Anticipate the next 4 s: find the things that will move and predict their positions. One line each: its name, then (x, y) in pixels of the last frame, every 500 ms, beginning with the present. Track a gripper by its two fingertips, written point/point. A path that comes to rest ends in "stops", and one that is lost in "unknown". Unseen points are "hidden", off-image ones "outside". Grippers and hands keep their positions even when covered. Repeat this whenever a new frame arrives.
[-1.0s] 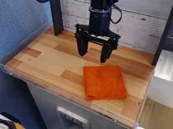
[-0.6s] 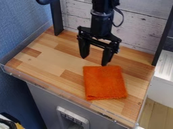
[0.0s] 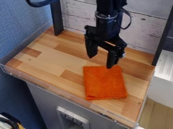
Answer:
folded orange cloth: (104, 83) (104, 83) (104, 83) (104, 83) (104, 83) (101, 77) (92, 68) (88, 65) (86, 64)
black robot gripper: (90, 58)/(109, 68) (97, 60)/(109, 69) (102, 71)/(109, 75) (106, 80)/(109, 82) (106, 88)/(109, 90) (103, 83)/(106, 84) (96, 71)/(99, 72) (88, 63)/(93, 64) (79, 49)/(90, 51)

